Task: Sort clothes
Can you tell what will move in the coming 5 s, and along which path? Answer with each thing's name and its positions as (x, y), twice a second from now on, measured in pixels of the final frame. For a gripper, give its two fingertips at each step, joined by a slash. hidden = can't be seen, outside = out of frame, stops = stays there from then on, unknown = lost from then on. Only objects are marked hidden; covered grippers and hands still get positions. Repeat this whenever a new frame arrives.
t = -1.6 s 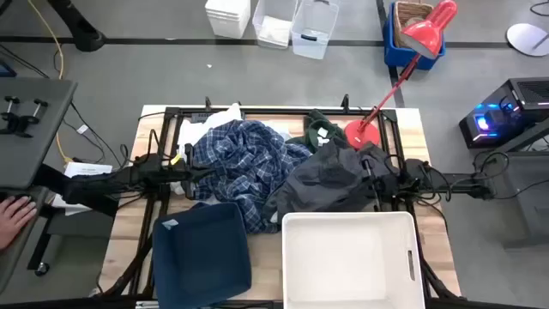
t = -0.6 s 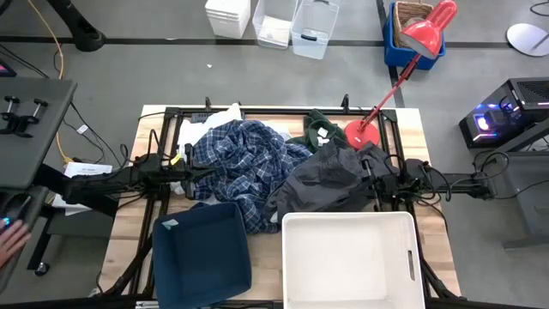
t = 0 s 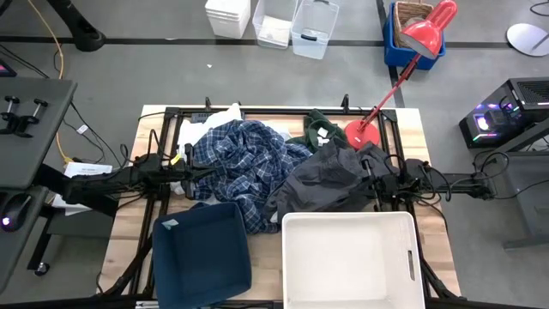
blue plaid shirt: (249, 167) (249, 167) (249, 167) (249, 167) (249, 167) (249, 167) (248, 168) (248, 169) (247, 170) (261, 132) (290, 153)
left gripper: (214, 172)/(214, 169) (214, 172)/(214, 169) (214, 172)/(214, 169) (214, 172)/(214, 169) (216, 151)/(216, 147) (265, 149)/(265, 132) (259, 157)/(260, 146) (252, 166)/(255, 160) (246, 175)/(250, 173) (246, 109)/(246, 105) (271, 125)/(272, 121)

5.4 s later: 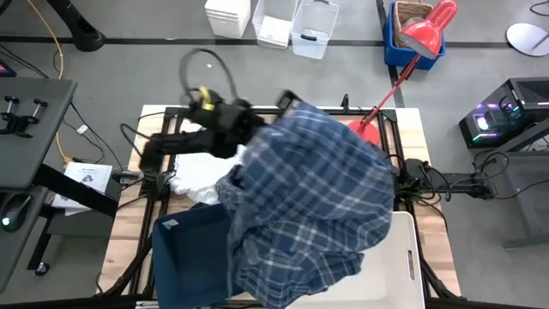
blue plaid shirt: (309, 203) (307, 234) (305, 247) (305, 252) (309, 253) (309, 253) (310, 253) (310, 249) (313, 254) (315, 259) (315, 259)
left gripper: (298, 153)/(301, 149) (333, 206)/(336, 203) (331, 247)/(347, 237) (333, 238)/(355, 223) (275, 211)/(294, 197) (267, 209)/(276, 196) (273, 205)/(276, 200) (283, 184)/(285, 180) (305, 206)/(307, 203) (314, 222)/(321, 217) (306, 220)/(327, 207)

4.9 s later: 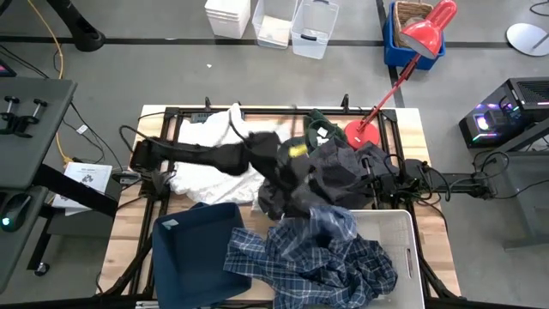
left gripper: (309, 218)/(330, 204) (299, 226)/(318, 218) (302, 233)/(311, 229) (309, 239)/(313, 236) (313, 241)/(317, 238) (282, 211)/(292, 201) (261, 184)/(269, 172) (253, 163)/(256, 149) (244, 167)/(246, 155) (243, 171)/(246, 157) (243, 184)/(245, 167)

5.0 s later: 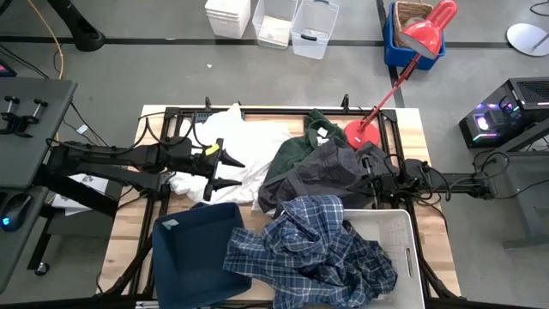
blue plaid shirt: (313, 256) (313, 256) (313, 256) (313, 256) (313, 256) (313, 256) (313, 256) (313, 256) (313, 256) (316, 255) (326, 256)
left gripper: (243, 184)/(245, 167) (245, 201)/(250, 184) (250, 217)/(256, 199) (247, 221)/(255, 203) (244, 224)/(253, 207) (235, 232)/(247, 216) (235, 246)/(249, 230) (239, 254)/(245, 248) (235, 261)/(238, 257) (261, 248)/(263, 245) (325, 273)/(328, 269)

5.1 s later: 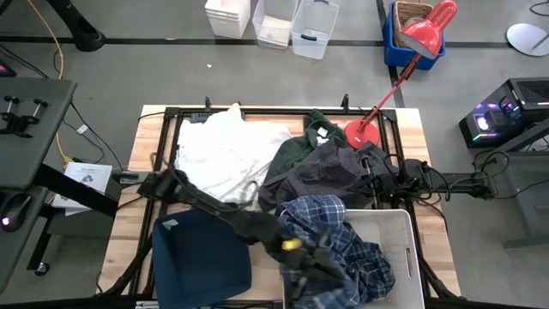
left gripper: (340, 280)/(342, 276) (333, 274)/(345, 258) (294, 228)/(302, 211) (274, 216)/(278, 201) (276, 223)/(279, 210) (272, 217)/(274, 208) (268, 210)/(270, 205) (273, 207)/(274, 202) (287, 207)/(287, 203) (299, 199)/(300, 195) (305, 204)/(306, 200)

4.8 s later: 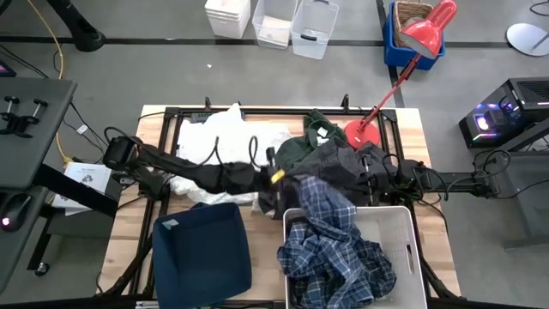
blue plaid shirt: (333, 251) (336, 257) stops
white garment: (227, 157) (227, 157) (227, 157) (227, 157) (227, 157) (227, 157) (227, 157) (227, 157) (228, 158) (230, 161) (215, 190)
left gripper: (305, 184)/(306, 180) (303, 234)/(305, 231) (307, 266)/(312, 259) (318, 259)/(328, 242) (320, 253)/(332, 232) (303, 254)/(316, 236) (276, 220)/(286, 206) (249, 185)/(257, 176) (226, 157)/(232, 151) (221, 152)/(226, 149) (198, 163)/(202, 160)

